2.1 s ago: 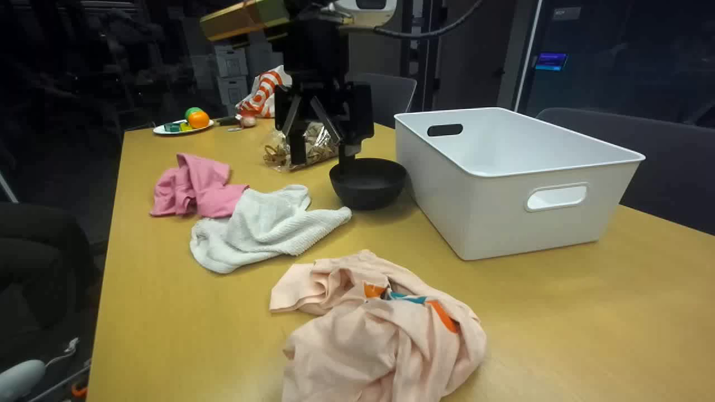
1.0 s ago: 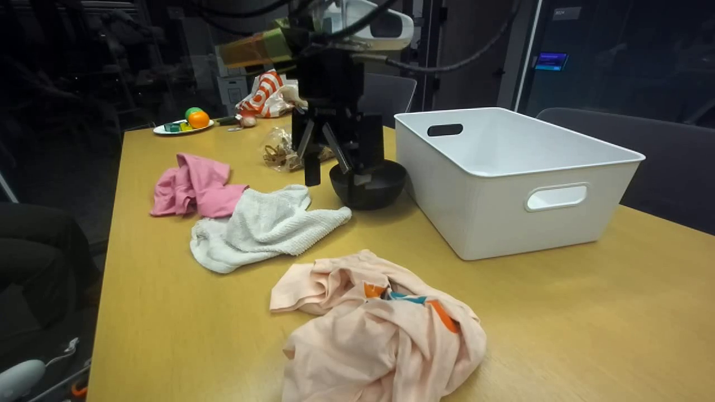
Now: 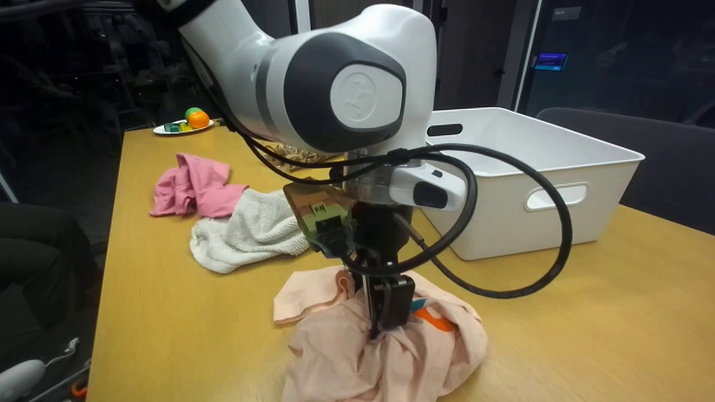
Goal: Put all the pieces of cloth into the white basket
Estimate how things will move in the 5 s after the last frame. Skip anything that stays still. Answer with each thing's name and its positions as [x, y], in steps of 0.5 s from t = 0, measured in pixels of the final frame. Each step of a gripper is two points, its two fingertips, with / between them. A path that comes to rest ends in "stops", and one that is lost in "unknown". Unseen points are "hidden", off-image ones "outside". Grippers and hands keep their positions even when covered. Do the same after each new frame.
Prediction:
peach printed cloth: [382, 336] [385, 333] [419, 250] [455, 162] [487, 90] [494, 131] [501, 172] [505, 193] stops
gripper: [378, 342]/[359, 310] [388, 305]/[382, 297] [438, 204]/[432, 202] [462, 72]/[455, 74] [477, 39]/[468, 43] [448, 74]/[421, 76] [375, 134]/[345, 126] [308, 195]/[273, 181] [284, 208]/[247, 198] [276, 237]/[242, 221] [274, 247]/[249, 235]

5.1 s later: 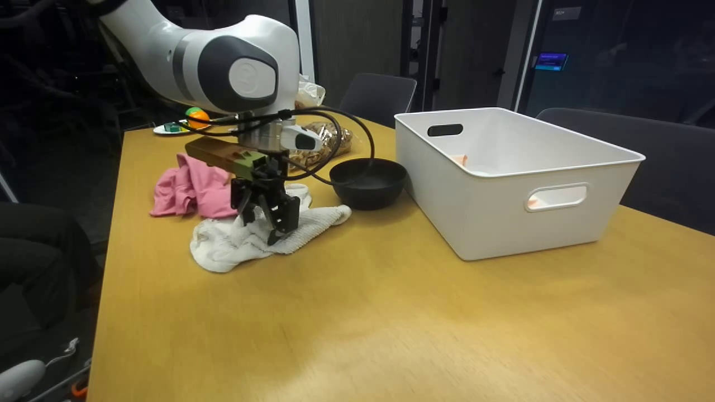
white towel: [264, 229] [280, 225] [327, 202] [359, 156] [398, 161] [436, 166] [465, 169] stops
gripper: [274, 246]/[251, 235] [281, 236]/[272, 232] [324, 191]/[316, 190] [347, 130]/[341, 128] [395, 79]/[389, 78] [456, 77]/[451, 76] [440, 102]/[426, 96] [373, 131]/[354, 119] [284, 170]/[262, 158] [220, 185]/[189, 176] [193, 177]/[154, 172]

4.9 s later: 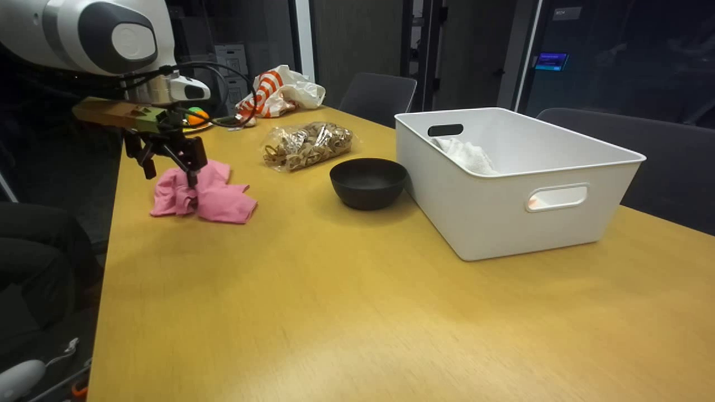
pink cloth: [201, 191] [201, 191] [204, 195] [215, 195] [228, 184] [260, 149] [312, 112] [357, 69] [410, 58] [436, 61] [435, 61]
gripper: [193, 183]/[154, 177] [203, 170]/[165, 168] [214, 195]/[179, 198] [219, 193]/[205, 195] [221, 185]/[217, 185] [253, 132]/[249, 132] [306, 94]/[303, 95] [351, 53]/[348, 54] [405, 37]/[402, 38] [432, 39]/[431, 40] [430, 32]/[429, 33]

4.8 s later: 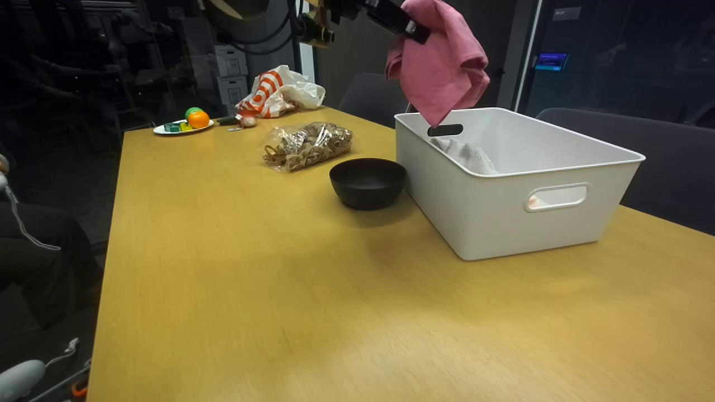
peach printed cloth: [505, 193] [505, 193] [503, 193] [494, 194] [486, 196] [479, 197] [479, 197] [479, 197] hidden hidden hidden
white towel: [465, 166] [465, 167] [464, 170] [457, 171] [451, 173] [446, 174] [446, 174] [446, 174] hidden hidden hidden
pink cloth: [438, 59] [430, 68] [418, 146] [411, 148] [405, 149] [402, 148] [420, 128] [447, 138] [458, 168] stops
white plastic basket: [512, 181] [512, 181] [509, 181] [503, 181] [497, 182] stops
gripper: [428, 36]/[428, 36] [427, 34]/[426, 35] [457, 90]/[455, 86] [415, 138]/[410, 128] [411, 134]/[405, 126] [428, 140]/[426, 139] [449, 109]/[447, 108] [478, 86]/[473, 85] [472, 93]/[457, 87] [397, 108]/[379, 103] [316, 64]/[294, 74]

